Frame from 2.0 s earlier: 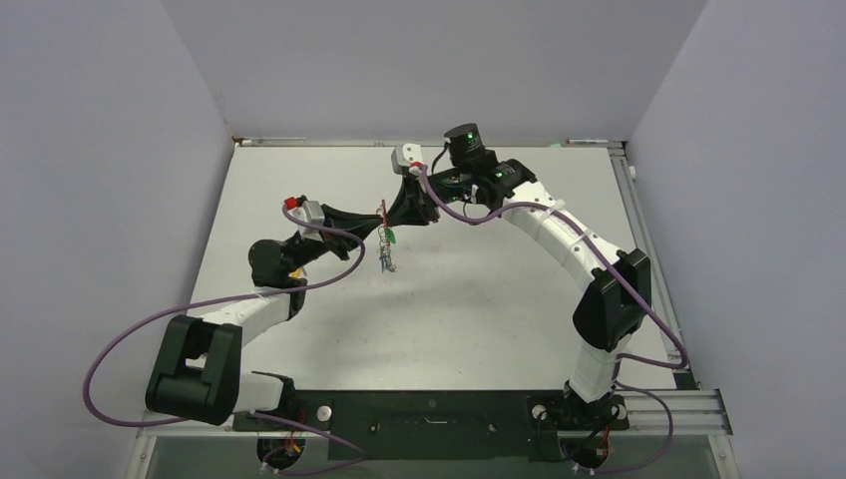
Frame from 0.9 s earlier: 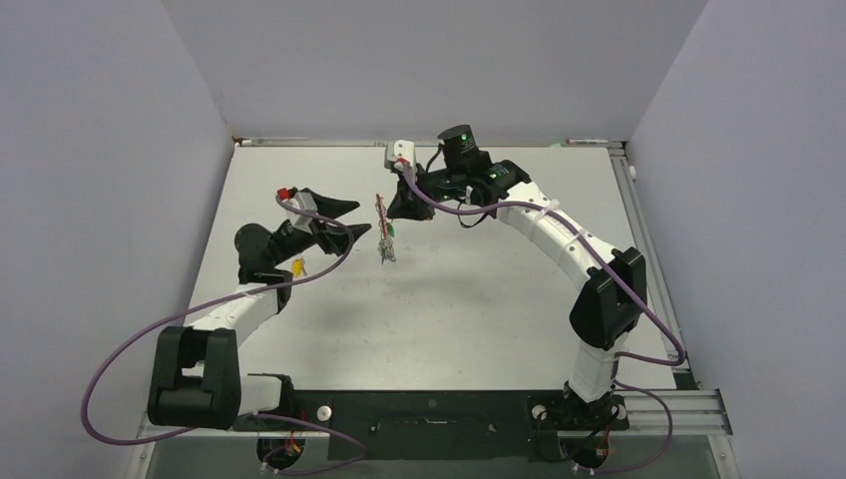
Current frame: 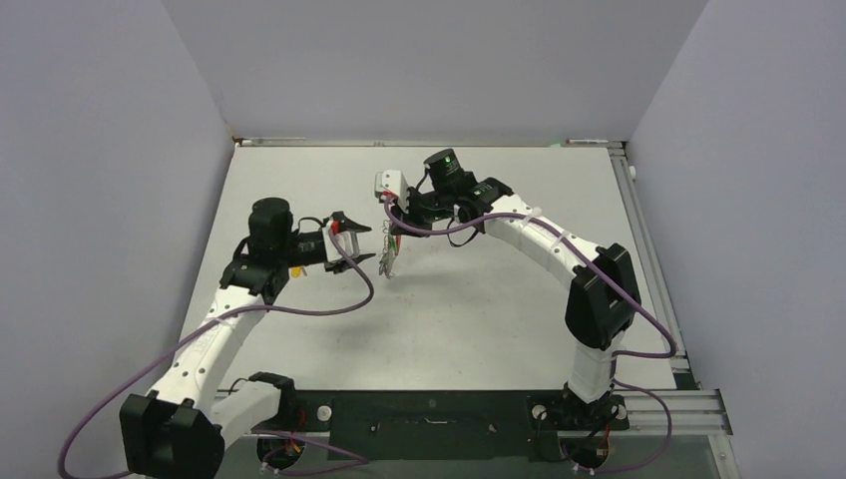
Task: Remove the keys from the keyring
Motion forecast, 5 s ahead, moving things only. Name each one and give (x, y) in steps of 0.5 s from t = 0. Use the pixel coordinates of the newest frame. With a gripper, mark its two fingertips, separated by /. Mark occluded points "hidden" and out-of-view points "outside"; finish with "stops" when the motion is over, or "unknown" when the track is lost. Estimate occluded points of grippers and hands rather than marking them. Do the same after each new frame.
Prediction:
robot's left gripper: (371, 232)/(374, 250) (388, 229)/(390, 241) (389, 231)/(390, 235) (389, 233)/(389, 233) (387, 226)/(387, 226) (388, 223)/(388, 223) (390, 223)/(390, 223) (390, 221)/(390, 221) (391, 215)/(391, 215) (381, 216)/(381, 216) (378, 228)/(378, 228)

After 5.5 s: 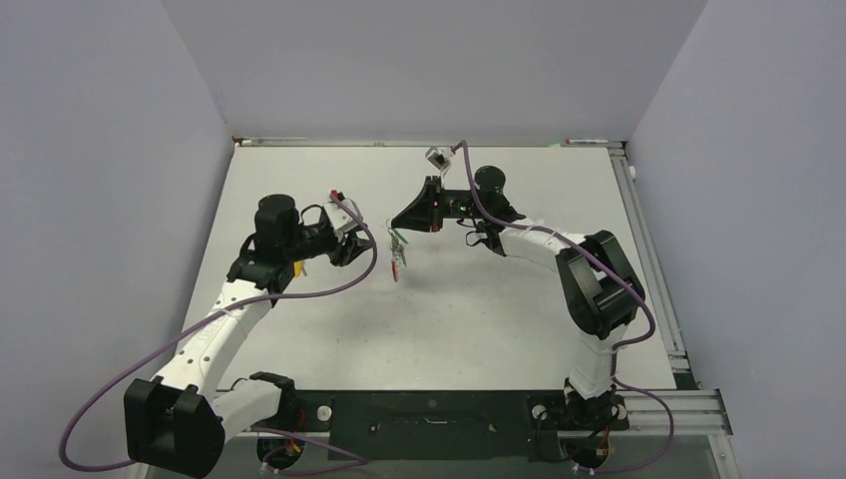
large metal keyring with red grip and tagged keys: (397, 254) (394, 261) (391, 267) (395, 263) (400, 262) (401, 265) (403, 267) (406, 269) (401, 271) (405, 270) (411, 268)
robot's left gripper: (368, 229)/(374, 240) (378, 233)/(384, 241) (381, 253)/(384, 257) (387, 264)/(390, 267) (370, 250)/(373, 253) (374, 260)/(376, 264) (375, 276)/(380, 282) (388, 272)/(393, 277) (386, 272)/(394, 278) (388, 284)/(395, 289) (391, 285)/(399, 290)
robot's right gripper: (391, 223)/(391, 223) (391, 239)/(391, 239) (391, 245)/(391, 245) (396, 249)/(396, 249) (397, 254)/(397, 254) (396, 270)/(397, 270) (398, 275)/(398, 275) (402, 279)/(402, 279) stops

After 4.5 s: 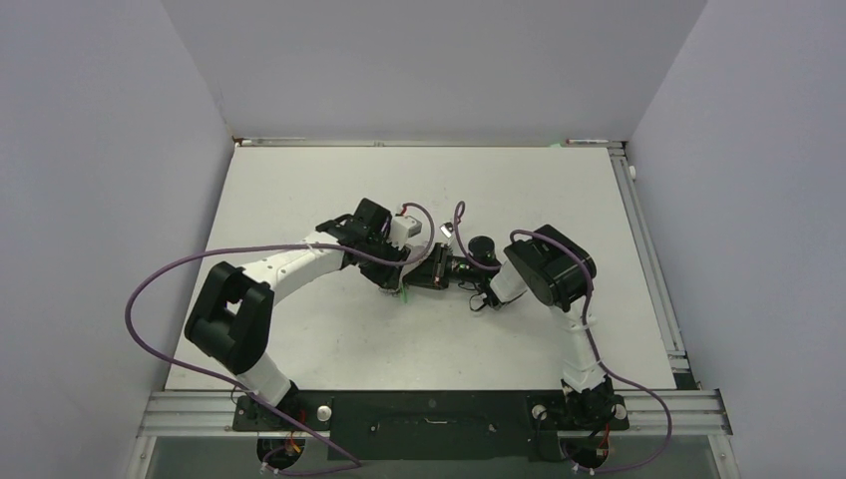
large metal keyring with red grip and tagged keys: (404, 270) (411, 268) (415, 266) stops
robot's left gripper: (389, 281)/(395, 285) (390, 286)/(398, 291) (398, 284)/(407, 289) (402, 282)/(404, 283) (399, 276)/(402, 278) (404, 277)/(404, 277) (401, 269)/(401, 269) (390, 260)/(397, 265) (396, 252)/(402, 261) (409, 261)/(414, 268) (405, 271)/(409, 275)

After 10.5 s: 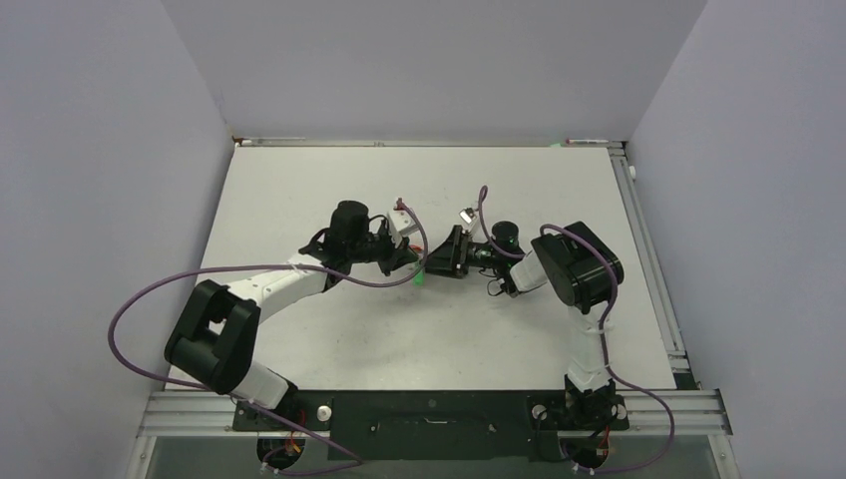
large metal keyring with red grip and tagged keys: (416, 259) (418, 253) (413, 253) (409, 257) (405, 261) (402, 263) (398, 251) (400, 257) (400, 272) (395, 281) (381, 275)
robot's left gripper: (417, 256)/(417, 256) (413, 245)/(413, 245) (410, 228)/(410, 228) (405, 226)/(405, 226) (401, 232)/(401, 232) (397, 231)/(397, 231) (387, 227)/(395, 239) (376, 223)/(380, 238) (391, 249)/(392, 260) (390, 256)/(390, 256) (378, 257)/(378, 257)
robot's right gripper: (421, 262)/(426, 266) (445, 242)/(445, 243) (437, 203)/(440, 192) (432, 238)/(431, 226) (414, 228)/(416, 214) (398, 238)/(398, 234) (398, 236)/(398, 236) (398, 245)/(398, 244) (393, 255)/(393, 255) (390, 258)/(390, 258) (416, 227)/(422, 207)

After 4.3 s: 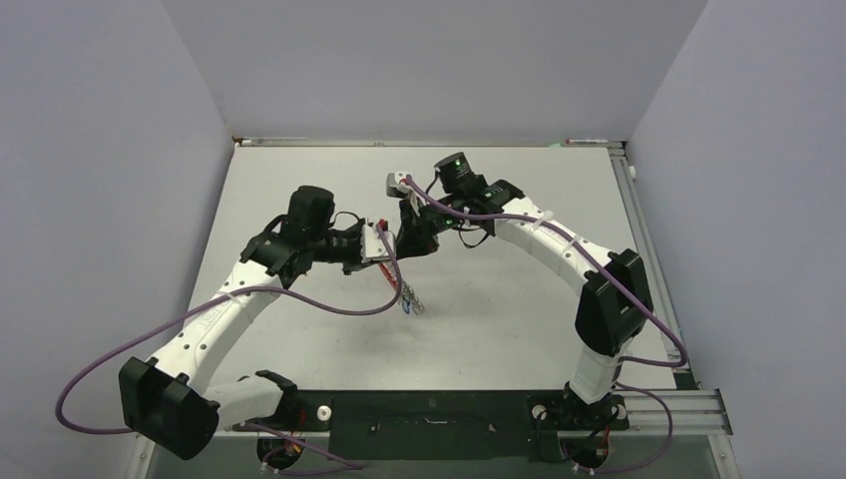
large metal keyring with red grip and tagged keys: (399, 283) (385, 277) (380, 271) (387, 274) (397, 283) (402, 277) (412, 267) (406, 271) (388, 298) (389, 304) (392, 297)
robot's left gripper: (390, 252)/(390, 257) (379, 256)/(379, 256) (384, 256)/(384, 256) (392, 271)/(392, 271) (390, 280)/(390, 280) (388, 271)/(388, 271) (350, 222)/(364, 263) (339, 216)/(355, 236) (364, 250)/(371, 270) (367, 271)/(371, 288) (381, 286)/(381, 294)
robot's right gripper: (390, 256)/(390, 256) (396, 250)/(397, 233) (457, 193)/(465, 175) (441, 268)/(432, 251) (426, 289)/(410, 269) (407, 280)/(407, 279) (427, 275)/(428, 274) (428, 257)/(429, 256) (395, 297)/(395, 296) (402, 302)/(402, 301) (402, 288)/(402, 287)

